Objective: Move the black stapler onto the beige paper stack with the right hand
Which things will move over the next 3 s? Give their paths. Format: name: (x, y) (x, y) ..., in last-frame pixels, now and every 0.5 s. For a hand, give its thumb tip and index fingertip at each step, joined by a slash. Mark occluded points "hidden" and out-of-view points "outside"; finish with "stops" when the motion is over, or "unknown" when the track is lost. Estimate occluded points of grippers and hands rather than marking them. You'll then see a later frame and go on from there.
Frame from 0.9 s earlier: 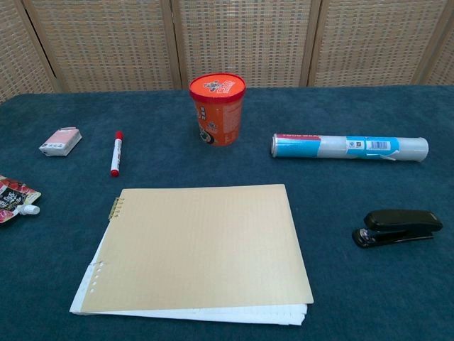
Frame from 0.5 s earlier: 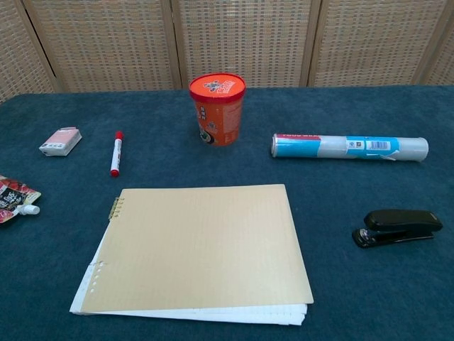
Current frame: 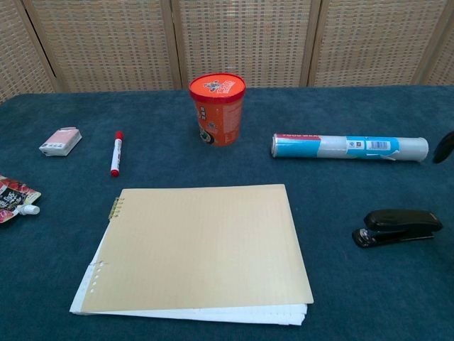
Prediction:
black stapler: (397, 228) (397, 228) (396, 228) (352, 202) (262, 181) (203, 225) (198, 239)
right robot hand: (453, 206)/(436, 161) (417, 238)/(389, 198) (394, 249)/(371, 217) (348, 222)/(328, 195) (262, 202)/(236, 174) (206, 243)/(172, 217) (225, 240)/(150, 197)

